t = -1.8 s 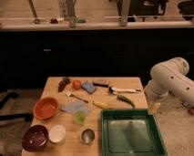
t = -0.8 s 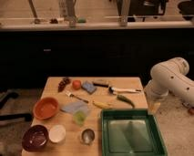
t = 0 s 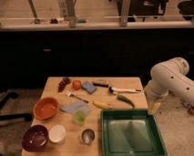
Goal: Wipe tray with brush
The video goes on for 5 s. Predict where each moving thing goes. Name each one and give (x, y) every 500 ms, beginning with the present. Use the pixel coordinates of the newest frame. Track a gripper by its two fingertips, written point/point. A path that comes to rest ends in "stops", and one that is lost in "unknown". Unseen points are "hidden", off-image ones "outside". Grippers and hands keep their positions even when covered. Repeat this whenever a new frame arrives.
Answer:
robot's right gripper: (150, 113)/(144, 91) (150, 113)/(144, 91) (144, 106)/(140, 86) (139, 103)/(136, 83) (135, 99)/(133, 80) (133, 96)/(131, 77) (133, 96)/(132, 77) (133, 96)/(132, 77) (134, 97)/(133, 79) (131, 97)/(129, 80) (129, 96)/(128, 80)

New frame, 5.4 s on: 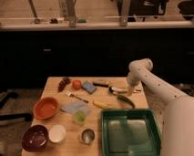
white dish brush with black bristles: (124, 90) (124, 90) (124, 90) (124, 90) (123, 90) (122, 89) (122, 87) (122, 83) (122, 84) (124, 89) (126, 94)
robot's right gripper: (128, 96)/(126, 80) (129, 95)/(127, 80) (130, 96)/(128, 82) (130, 97)/(128, 84) (129, 93)/(128, 88) (128, 88)/(128, 87) (128, 85)/(127, 84) (129, 81)/(129, 79) (130, 82)/(130, 80) (133, 86)/(132, 85) (137, 91)/(137, 89)

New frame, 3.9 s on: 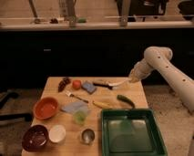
white dish brush with black bristles: (122, 83) (124, 88) (126, 93) (128, 96) (128, 99) (131, 106) (135, 115) (139, 124) (141, 126) (138, 122) (136, 129)
robot's right gripper: (130, 81)/(129, 80) (132, 85)/(131, 84) (136, 89)/(135, 87) (138, 92)/(137, 91) (138, 93)/(137, 91) (142, 104)/(141, 102) (148, 112)/(147, 110) (149, 119)/(149, 117) (152, 121)/(151, 120) (150, 118)/(150, 116) (147, 123)/(146, 121)

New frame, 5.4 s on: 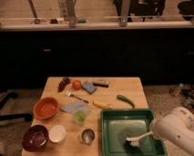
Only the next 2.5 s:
white dish brush with black bristles: (140, 138) (136, 133) (133, 129) (136, 128) (136, 125) (131, 122)
robot's right gripper: (152, 132)/(151, 130) (148, 123)/(147, 122) (143, 120)/(143, 118) (150, 128)/(149, 126) (150, 119)/(149, 117) (142, 119)/(141, 117)

